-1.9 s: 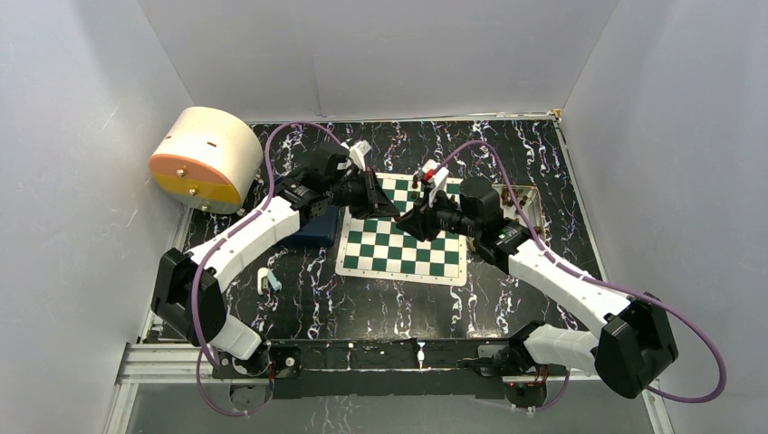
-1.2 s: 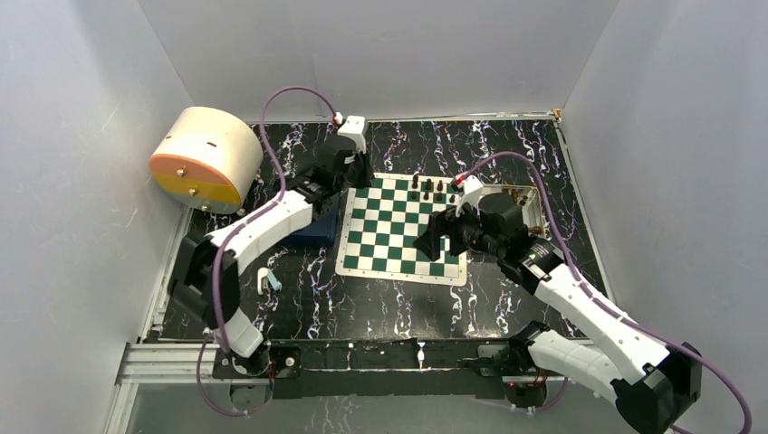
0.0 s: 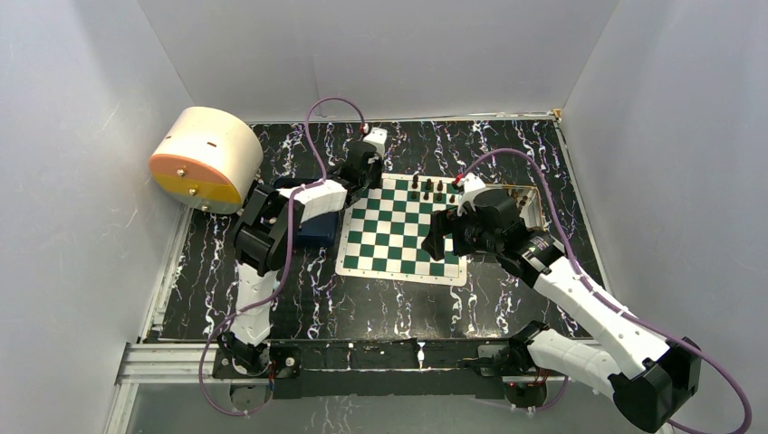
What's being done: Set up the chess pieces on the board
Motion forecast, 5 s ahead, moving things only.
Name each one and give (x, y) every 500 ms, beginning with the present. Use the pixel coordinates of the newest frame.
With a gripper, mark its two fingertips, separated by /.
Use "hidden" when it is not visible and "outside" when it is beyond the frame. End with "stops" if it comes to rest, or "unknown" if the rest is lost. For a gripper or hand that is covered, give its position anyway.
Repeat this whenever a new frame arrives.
robot's left gripper: (376, 173)/(379, 174) (376, 176)/(379, 176) (372, 177)/(381, 180) (364, 162)/(382, 167) (327, 182)/(360, 189) (298, 222)/(332, 231) (296, 221)/(330, 230) (293, 220)/(328, 228) (293, 220)/(328, 228) (295, 221)/(329, 229) (299, 222)/(331, 231)
robot's right gripper: (423, 244)/(452, 234) (424, 243)/(454, 234) (426, 238)/(456, 229) (424, 237)/(455, 230) (425, 217)/(458, 213) (465, 192)/(494, 207) (493, 203)/(497, 209) (487, 214)/(489, 223) (484, 214)/(487, 222) (485, 218)/(487, 222) (498, 210)/(500, 213)

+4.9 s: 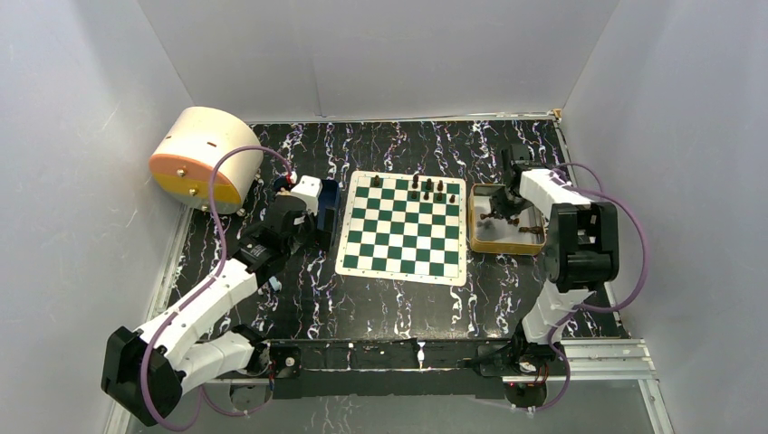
dark chess bishop: (487, 216) (482, 185) (405, 200) (382, 202) (377, 201) (375, 201) (374, 202) (373, 202) (373, 203) (378, 214) (379, 218)
robot's left gripper: (298, 222)/(330, 230) (305, 225)/(335, 232) (348, 213)/(369, 216) (368, 210)/(382, 211) (379, 211)/(383, 212) (379, 213)/(382, 214) (379, 213)/(382, 214) (379, 212)/(382, 214) (378, 212)/(382, 215) (362, 210)/(375, 214) (363, 208)/(374, 209)
robot's right gripper: (496, 213)/(498, 216) (490, 176)/(492, 178) (405, 186)/(407, 187) (375, 194)/(377, 193) (374, 192)/(376, 191) (374, 199)/(378, 198) (373, 198)/(376, 198) (371, 202)/(375, 201) (371, 203)/(373, 203) (377, 215)/(379, 213) (377, 222)/(378, 219)

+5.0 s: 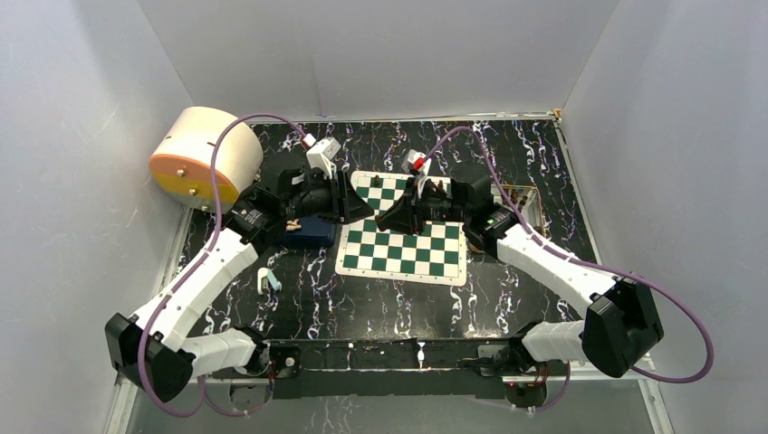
dark chess bishop: (379, 218) (379, 219) (379, 220) (379, 220) (379, 219) (378, 203) (385, 181) hidden hidden hidden hidden
robot's left gripper: (363, 209)/(374, 210) (368, 213)/(378, 214) (374, 213)/(380, 213) (377, 215)/(379, 215) (377, 215)/(379, 215) (375, 193)/(378, 193) (385, 171)/(388, 172) (390, 171)/(393, 172) stops
robot's right gripper: (377, 222)/(378, 219) (376, 222)/(377, 219) (376, 221)/(377, 218) (377, 222)/(378, 220) (379, 238)/(391, 222) (404, 248)/(424, 230) (418, 247)/(444, 233) (423, 246)/(449, 233) (425, 244)/(453, 231) stops

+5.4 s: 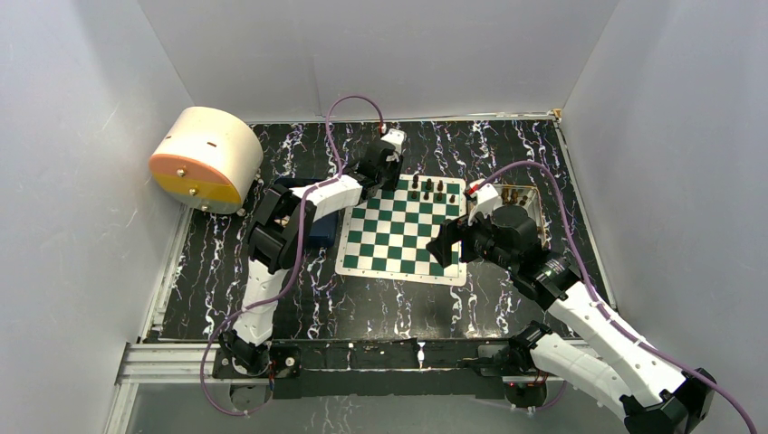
robot's left gripper: (386, 176)/(395, 179) (382, 169)/(400, 173) (339, 189)/(370, 197) (319, 221)/(351, 232) (314, 216)/(347, 227) stops
robot's right gripper: (427, 244)/(456, 231) (429, 230)/(461, 223) (453, 210)/(486, 211) (508, 203)/(520, 206) (516, 203)/(521, 204) (512, 197)/(517, 199) (512, 200)/(515, 201) (515, 200)/(516, 200) (515, 201)/(521, 203) (515, 194)/(521, 196) (513, 195)/(519, 196)

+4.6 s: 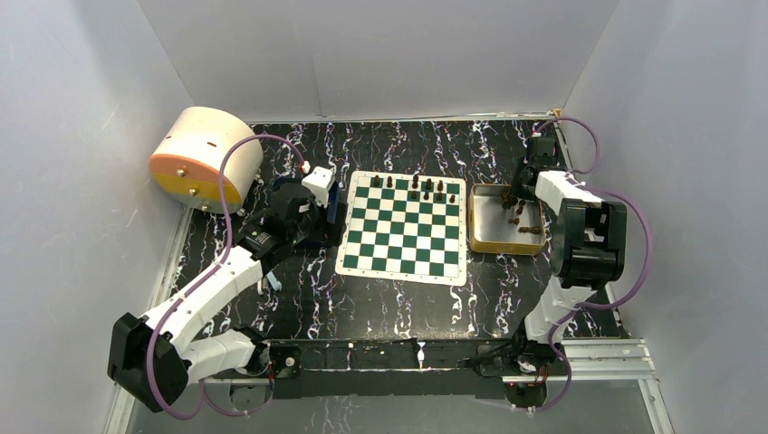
dark chess pawn: (512, 195) (512, 195) (512, 195) (511, 194) hidden hidden (400, 195) stops
robot's left gripper: (313, 215)/(345, 226) (313, 214)/(345, 226) (313, 214)/(345, 226) (312, 214)/(345, 225) (304, 212)/(338, 222) (285, 209)/(322, 215) stops
robot's right gripper: (515, 193)/(521, 195) (512, 196)/(518, 197) (512, 199)/(516, 200) (513, 191)/(517, 192) (469, 178)/(472, 178) (404, 185)/(407, 185) (397, 191)/(400, 191) (398, 194)/(402, 193) (399, 193)/(403, 192) (398, 191)/(404, 190) (396, 187)/(404, 185)

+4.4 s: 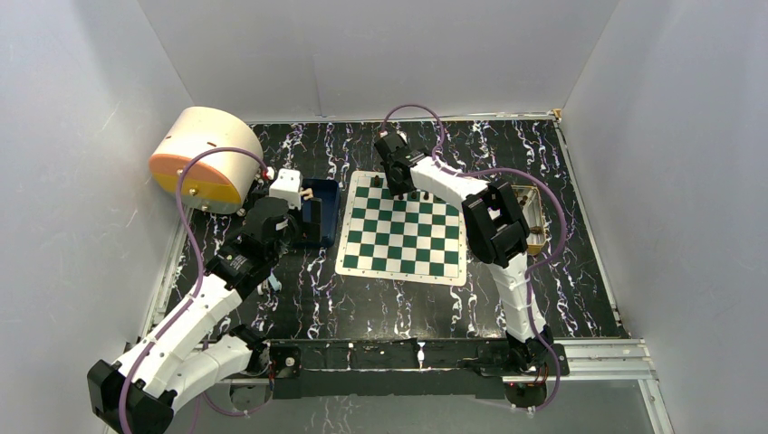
dark brown chess piece: hidden hidden hidden (505, 195) (505, 195) (505, 198) (504, 201) (503, 203) hidden hidden (493, 180)
robot's left gripper: (281, 210)/(318, 216) (281, 210)/(318, 216) (286, 213)/(324, 219) (291, 215)/(328, 222) (290, 212)/(327, 220) (290, 212)/(327, 221) (288, 212)/(326, 221) (287, 212)/(325, 221) (290, 213)/(326, 223) (296, 215)/(331, 225) (319, 206)/(350, 216)
robot's right gripper: (398, 192)/(405, 190) (396, 188)/(404, 187) (416, 181)/(424, 180) (482, 177)/(491, 177) (506, 188)/(516, 190) (502, 197)/(513, 198) (502, 198)/(512, 199) (505, 201)/(509, 201) (509, 201)/(512, 201) (505, 201)/(509, 201) (493, 188)/(496, 188)

